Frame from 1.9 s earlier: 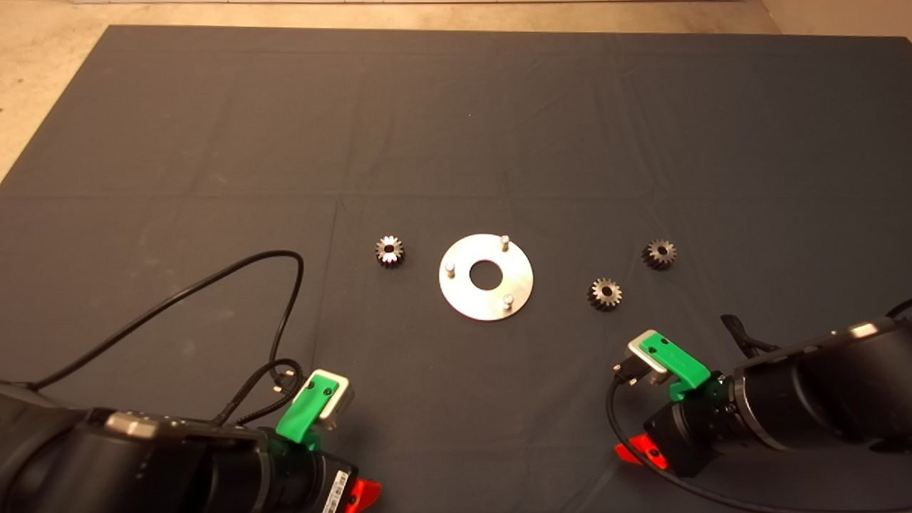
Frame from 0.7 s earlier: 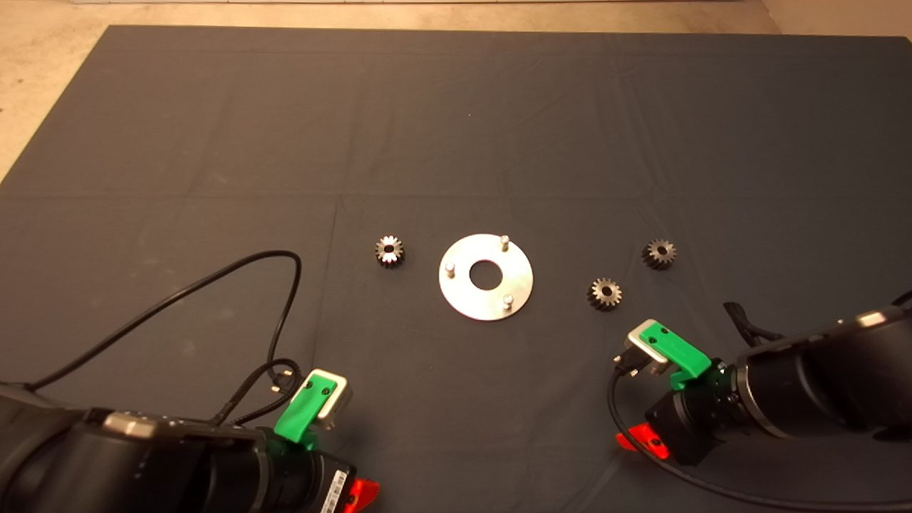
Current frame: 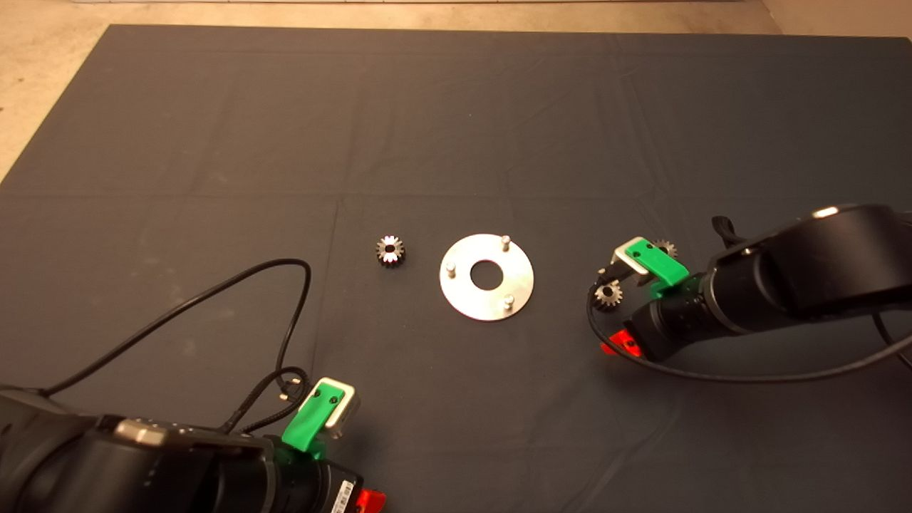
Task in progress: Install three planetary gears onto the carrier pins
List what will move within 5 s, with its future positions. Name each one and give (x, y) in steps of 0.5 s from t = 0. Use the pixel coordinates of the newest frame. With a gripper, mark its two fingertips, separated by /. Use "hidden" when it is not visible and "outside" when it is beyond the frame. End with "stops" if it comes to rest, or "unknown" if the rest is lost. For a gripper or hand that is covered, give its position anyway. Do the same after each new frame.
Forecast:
robot's left gripper: (315, 472)/(375, 498) (317, 472)/(376, 498) (320, 472)/(379, 499) (321, 472)/(380, 498) (323, 471)/(381, 498) (326, 472)/(384, 499) (330, 472)/(389, 500) (331, 472)/(389, 501) (336, 473)/(394, 502) stops
robot's right gripper: (612, 351)/(657, 322) (597, 318)/(641, 292) (597, 311)/(641, 286) (597, 317)/(641, 293) (597, 317)/(641, 295) (594, 319)/(638, 297) (595, 315)/(640, 296) (594, 314)/(639, 295) (584, 310)/(628, 294) stops

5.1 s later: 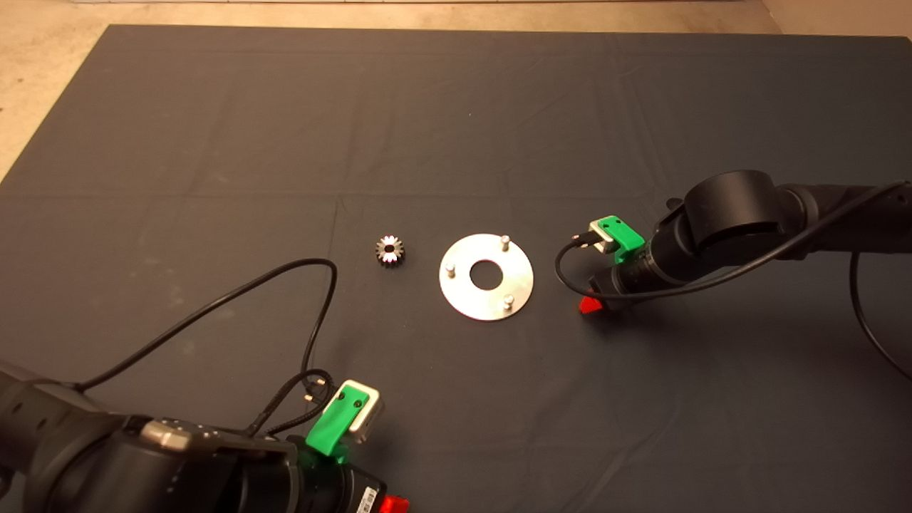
small metal gear: (606, 294) (606, 294) (606, 294) (606, 294) (606, 294) (606, 294) (606, 294) (606, 294) (607, 294) (610, 304) (614, 325)
robot's right gripper: (588, 308)/(623, 296) (591, 307)/(620, 297) (594, 306)/(618, 298) (597, 305)/(617, 298) (597, 305)/(617, 298) (597, 305)/(617, 298) (597, 305)/(617, 298) (598, 305)/(616, 298) (599, 304)/(616, 299) (609, 313)/(625, 307) (610, 341)/(626, 331)

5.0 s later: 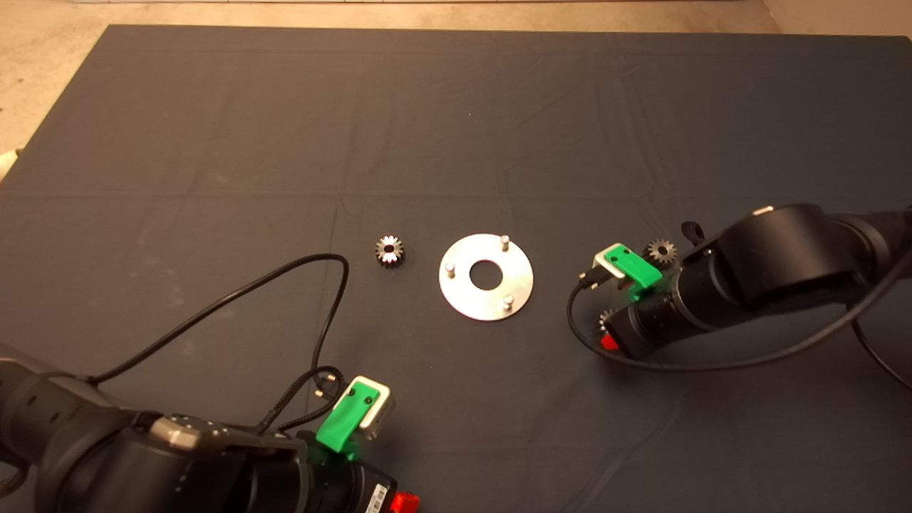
small metal gear: (614, 325) (593, 298) (549, 294) (516, 294) (514, 301) hidden hidden hidden hidden hidden hidden
robot's left gripper: (351, 469)/(409, 500) (332, 444)/(389, 472) (329, 402)/(387, 430) (328, 391)/(386, 419) (328, 387)/(386, 415) (329, 381)/(387, 409) stops
robot's right gripper: (610, 341)/(626, 331) (595, 314)/(611, 303) (547, 308)/(562, 297) (513, 302)/(529, 291) (514, 314)/(529, 303) (500, 321)/(515, 308) (502, 315)/(516, 302) stops

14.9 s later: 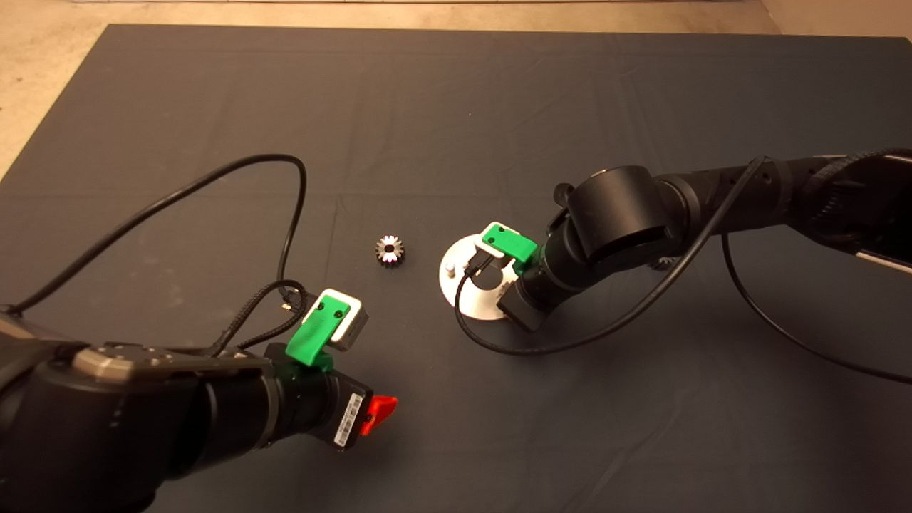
robot's right gripper: (512, 309)/(523, 295) (511, 307)/(523, 294) (511, 306)/(523, 292) (511, 305)/(523, 291) (511, 305)/(524, 291) (508, 304)/(524, 286) (505, 307)/(527, 282) (503, 308)/(529, 280) (498, 316)/(529, 283) (506, 329)/(544, 290) (588, 291)/(633, 260)

